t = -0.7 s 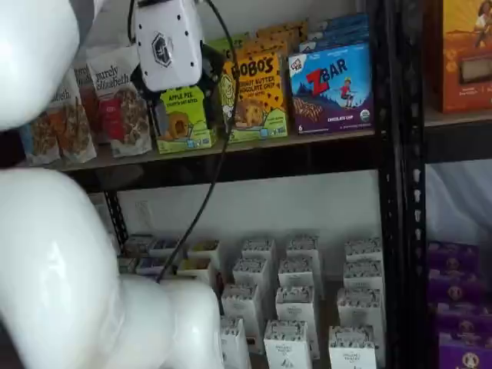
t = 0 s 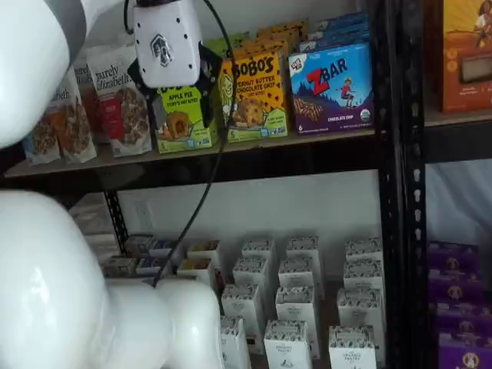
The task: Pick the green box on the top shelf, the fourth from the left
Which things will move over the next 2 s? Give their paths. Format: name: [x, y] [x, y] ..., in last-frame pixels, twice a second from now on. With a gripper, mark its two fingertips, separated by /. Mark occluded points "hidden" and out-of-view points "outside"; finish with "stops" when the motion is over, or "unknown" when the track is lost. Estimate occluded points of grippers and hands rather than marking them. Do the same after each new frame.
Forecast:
white gripper with black fingers: [156, 131]/[207, 128] [150, 125]/[199, 122] [143, 116]/[189, 113] [148, 110]/[190, 103] [152, 104]/[191, 96]

